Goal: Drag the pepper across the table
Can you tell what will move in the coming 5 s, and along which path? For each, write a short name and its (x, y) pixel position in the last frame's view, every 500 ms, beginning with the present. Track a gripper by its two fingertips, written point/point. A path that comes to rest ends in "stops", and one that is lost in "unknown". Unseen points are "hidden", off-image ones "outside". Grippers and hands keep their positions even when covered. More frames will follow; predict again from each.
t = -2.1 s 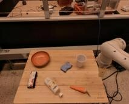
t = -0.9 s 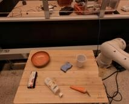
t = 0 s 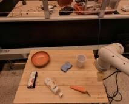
robot's right gripper: (99, 81)/(94, 66) (98, 86)/(93, 71) (98, 88)/(91, 73) (97, 91)/(89, 75) (97, 93)/(87, 78) (96, 95)/(85, 80) (95, 96)/(84, 82) (93, 97)/(82, 83) (92, 97)/(81, 84) (91, 98)/(79, 85) (91, 98)/(78, 86)

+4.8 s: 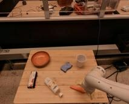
robot's right gripper: (91, 98)/(79, 85) (90, 98)/(77, 86) (89, 98)/(77, 87) (89, 99)/(76, 88) (89, 99)/(76, 90) (84, 97)/(79, 93) (80, 94)/(79, 93) (79, 94)/(78, 93) (82, 94)/(76, 90) (92, 99)/(80, 87) (91, 100)/(81, 85)

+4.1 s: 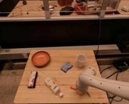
robot's right gripper: (82, 94)/(76, 90) (92, 99)/(80, 86) (90, 100)/(81, 85) (88, 100)/(79, 85) (86, 100)/(79, 85) (86, 99)/(78, 85) (81, 95)/(78, 89) (79, 91)/(79, 90) (79, 90)/(78, 89) (79, 88)/(78, 87) (80, 87)/(80, 86)

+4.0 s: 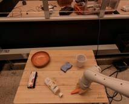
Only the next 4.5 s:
orange pepper: (79, 90) (80, 90) (80, 89) (81, 89) (81, 88) (81, 88) (82, 87) (82, 87) (83, 86) (83, 86)
robot's right gripper: (79, 90)/(78, 89) (79, 88)/(78, 87) (80, 87)/(80, 86) (81, 86)/(81, 85) (82, 86)/(82, 85) stops

